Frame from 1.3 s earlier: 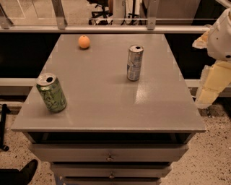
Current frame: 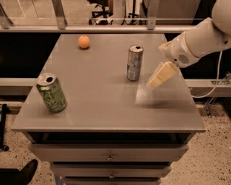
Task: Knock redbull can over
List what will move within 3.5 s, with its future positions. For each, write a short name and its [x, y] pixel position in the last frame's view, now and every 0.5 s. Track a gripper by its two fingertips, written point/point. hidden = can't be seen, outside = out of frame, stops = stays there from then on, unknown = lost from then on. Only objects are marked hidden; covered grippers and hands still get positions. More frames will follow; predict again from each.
silver and blue Red Bull can: [135, 63] [135, 63] [135, 63] [123, 63] [100, 65] [97, 69] [95, 72] [94, 74]
robot gripper: [149, 86]/[160, 48] [130, 77]/[147, 45] [116, 71]/[139, 41] [99, 67]/[125, 39] [80, 65]/[108, 38] [96, 66]/[121, 41] [111, 67]/[134, 43] [122, 68]/[143, 45]

